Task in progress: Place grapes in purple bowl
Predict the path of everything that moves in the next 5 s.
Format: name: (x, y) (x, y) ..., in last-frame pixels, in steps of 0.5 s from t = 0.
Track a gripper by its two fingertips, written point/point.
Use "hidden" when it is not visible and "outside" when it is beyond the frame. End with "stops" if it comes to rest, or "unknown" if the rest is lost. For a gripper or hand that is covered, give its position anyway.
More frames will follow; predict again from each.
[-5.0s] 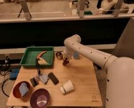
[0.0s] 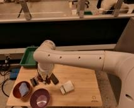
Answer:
dark red grape bunch: (44, 80) (44, 81) (44, 82) (44, 83) (44, 84) (43, 85) (43, 86) (43, 87) (43, 88) (40, 88) (37, 89)
robot's right gripper: (46, 78)/(45, 79) (44, 81)/(43, 82) (43, 83)/(42, 84) (43, 85)/(42, 86) (43, 86)/(42, 87) (44, 87)/(43, 87) (44, 87)/(44, 88) (45, 88)/(44, 88) (45, 86)/(44, 87) (43, 81)/(42, 82) (41, 87)/(40, 88)

